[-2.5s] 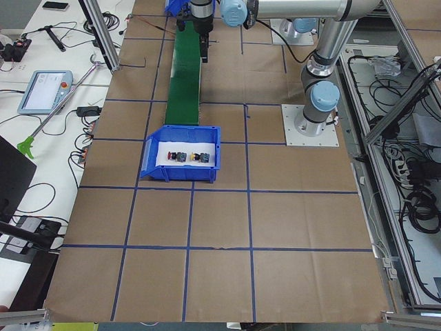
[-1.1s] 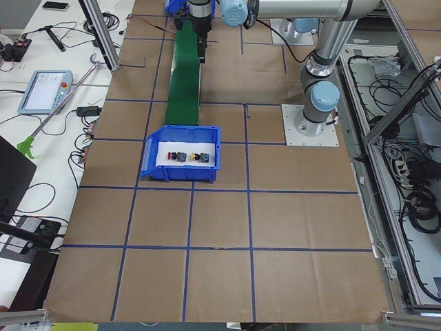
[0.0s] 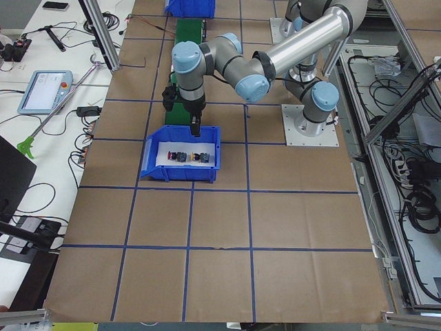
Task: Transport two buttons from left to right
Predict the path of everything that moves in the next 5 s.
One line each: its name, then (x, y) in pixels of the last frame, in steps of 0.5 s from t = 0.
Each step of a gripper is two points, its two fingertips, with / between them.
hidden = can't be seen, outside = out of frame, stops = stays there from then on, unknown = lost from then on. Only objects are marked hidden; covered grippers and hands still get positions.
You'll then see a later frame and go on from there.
yellow-capped push button: (200, 157) (200, 157) (200, 157) (200, 157) (200, 157) (200, 157) (200, 157) (199, 157) (194, 146) (188, 124) (183, 102)
robot's left gripper: (197, 135)/(199, 116) (198, 146)/(199, 127) (203, 153)/(204, 135) (205, 157)/(206, 140) (206, 162)/(207, 145) (205, 166)/(206, 149) (204, 166)/(204, 151) (203, 162)/(203, 155) (198, 153)/(198, 145) (196, 137)/(197, 129) (187, 110)/(187, 103)

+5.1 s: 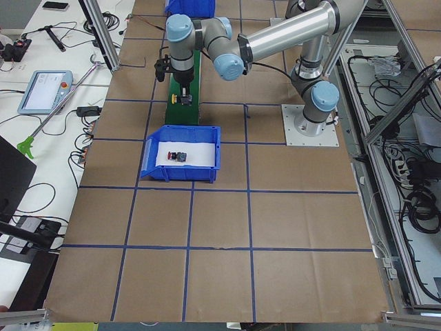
yellow-capped push button: (182, 99) (181, 92) (181, 89) (181, 94) (181, 95) (182, 93) (182, 90) (182, 87) (183, 85) hidden hidden
robot's left gripper: (187, 105)/(187, 98) (187, 90)/(187, 84) (185, 96)/(186, 90) (184, 100)/(185, 94) (186, 101)/(186, 94) (182, 98)/(182, 85) (180, 81)/(181, 67) (179, 78)/(180, 64) (176, 105)/(178, 88) (178, 133)/(181, 114) (173, 143)/(176, 125)

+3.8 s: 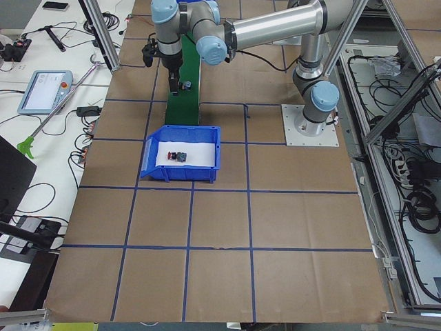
yellow-capped push button: (183, 85) hidden hidden hidden hidden (184, 69) (184, 67) hidden hidden hidden hidden
red-capped push button: (177, 157) (177, 157) (177, 157) (177, 157) (177, 157) (177, 157) (177, 157) (177, 151) (176, 139) (177, 126) (179, 111)
robot's left gripper: (177, 94)/(178, 78) (177, 123)/(180, 106) (176, 138)/(179, 120) (169, 150)/(172, 132) (170, 158)/(173, 140) (174, 163)/(177, 146) (175, 163)/(178, 148) (174, 160)/(175, 153) (170, 153)/(172, 145) (176, 131)/(178, 123) (176, 114)/(177, 106)

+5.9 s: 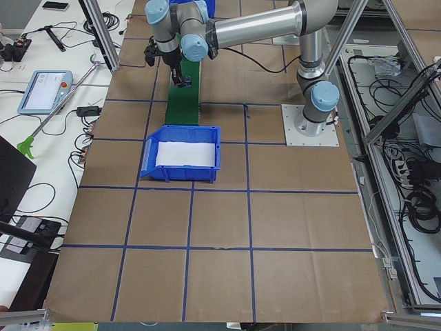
red-capped push button: (182, 81) (182, 92) (183, 96) (184, 100) (185, 102) (185, 98) (186, 95) (186, 93) (186, 90) (186, 86) (186, 83)
robot's left gripper: (182, 88)/(182, 82) (181, 100)/(181, 93) (182, 107)/(183, 101) (183, 109)/(183, 101) (179, 105)/(179, 90) (194, 86)/(193, 71) (212, 66)/(210, 52) (209, 62)/(208, 48) stops
robot's right gripper: outside (219, 1)/outside (219, 2)/outside (217, 6)/outside (201, 12)/(201, 3) (192, 20)/(192, 11) (186, 30)/(188, 22) (187, 34)/(188, 25) (189, 38)/(190, 30) (189, 35)/(189, 31) (187, 10)/(188, 5)

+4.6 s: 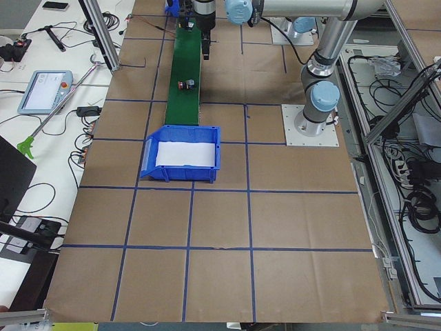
red-capped push button: (186, 85) (186, 82) (187, 79) (187, 76) (187, 74) (187, 71) (188, 68) (188, 64) (188, 62) (188, 59) (188, 56)
robot's right gripper: (188, 31)/(189, 27) outside outside outside outside (203, 3)/(201, 0) (203, 4)/outside outside outside outside outside

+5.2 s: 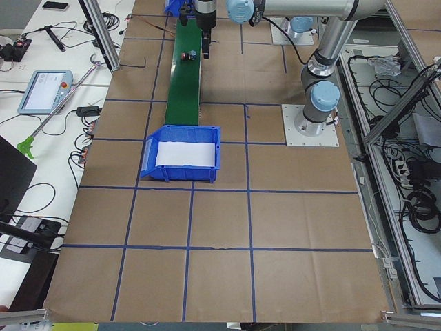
red-capped push button: (188, 55) (189, 53) (189, 50) (189, 47) (189, 44) (189, 42) (189, 39) (189, 37) (189, 34) (189, 30) (188, 24)
robot's right gripper: outside outside outside outside (209, 1)/outside (205, 9)/outside (199, 19)/(201, 9) (195, 30)/(197, 21) (195, 37)/(196, 28) (196, 37)/(197, 30) (193, 21)/(193, 16)

